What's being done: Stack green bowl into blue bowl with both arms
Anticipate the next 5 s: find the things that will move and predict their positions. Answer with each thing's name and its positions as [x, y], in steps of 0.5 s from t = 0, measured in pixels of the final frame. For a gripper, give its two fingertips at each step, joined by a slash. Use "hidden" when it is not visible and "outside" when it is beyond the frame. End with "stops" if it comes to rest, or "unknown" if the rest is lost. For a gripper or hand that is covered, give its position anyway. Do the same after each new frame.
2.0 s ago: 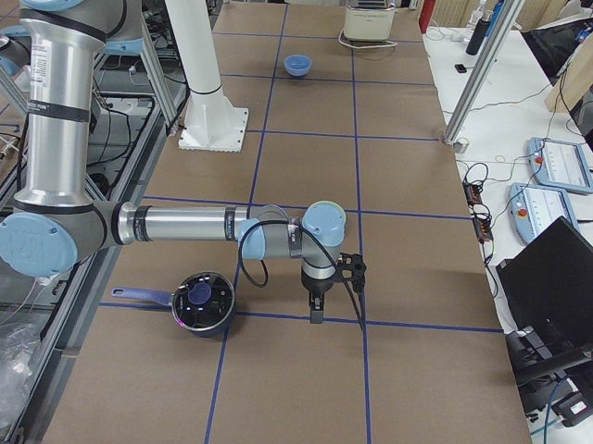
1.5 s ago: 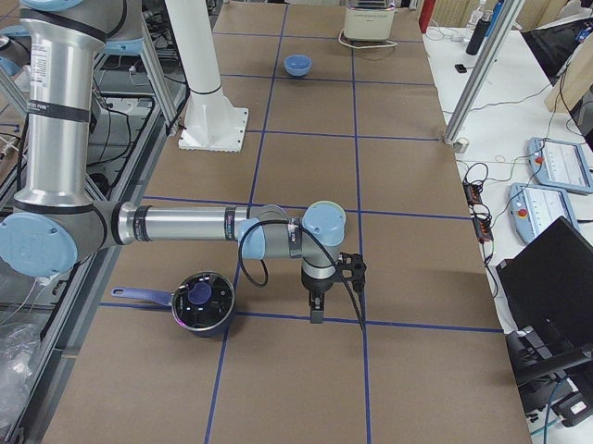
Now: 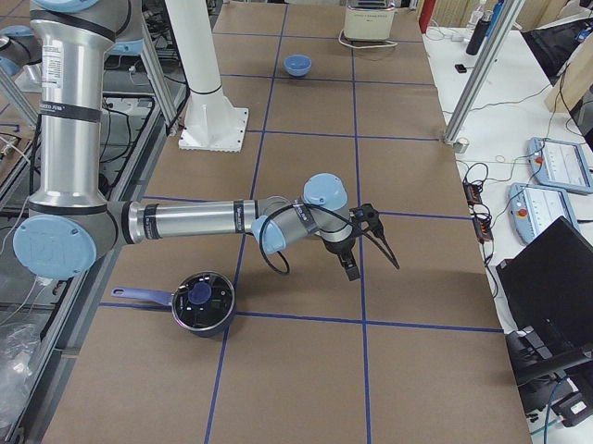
blue bowl: [297, 65] [297, 65] [297, 65] [297, 65] [298, 65] [304, 71] [317, 86] [319, 102] [320, 118] [322, 128] [322, 128]
robot's left gripper: outside [325, 18]/[318, 22] [311, 43]/[305, 48] [306, 54]/[300, 60] [302, 62]/[301, 63] [306, 64]/[306, 64] [321, 84]/[321, 84] [325, 113]/[325, 114] [324, 120]/[323, 120] [330, 116]/[328, 121] [341, 83]/[335, 93]

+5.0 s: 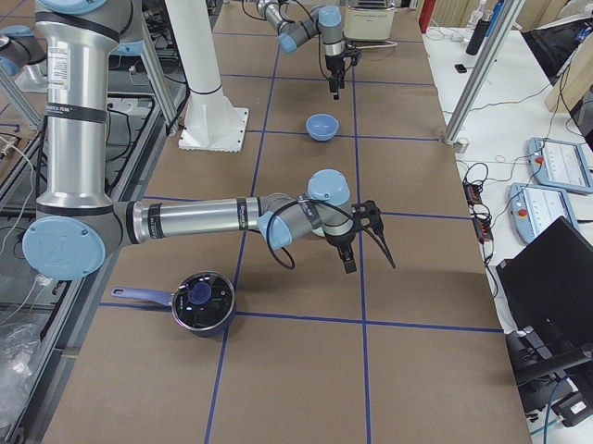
green bowl: [325, 218] [325, 218] [325, 218] [325, 218] [326, 219] [326, 219] [329, 212] [335, 172] [342, 126] [337, 114] [328, 119]
robot's left gripper: [340, 86]/[335, 96] [352, 33]/[345, 43] outside/[346, 2] outside outside outside outside outside outside stops
robot's right gripper: [342, 239]/[350, 266] [335, 210]/[338, 236] [321, 210]/[324, 234] [315, 215]/[319, 238] [322, 221]/[327, 241] [331, 227]/[335, 240] [332, 226]/[332, 227] [345, 188]/[346, 189] [345, 134]/[345, 135] [325, 122]/[324, 123] [320, 131]/[319, 132]

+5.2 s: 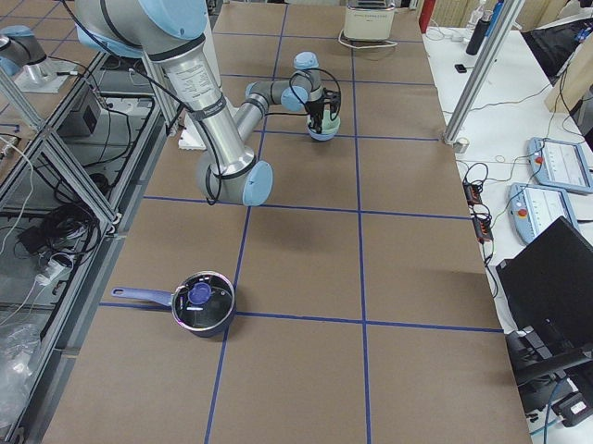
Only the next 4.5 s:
robot's right gripper: [320, 133]/[319, 134] [320, 134]/[319, 134] [329, 126]/[326, 136] [363, 133]/[362, 152] [379, 184]/[385, 207] [342, 271]/[350, 301] [301, 314]/[302, 349] [292, 321]/[290, 357] stops

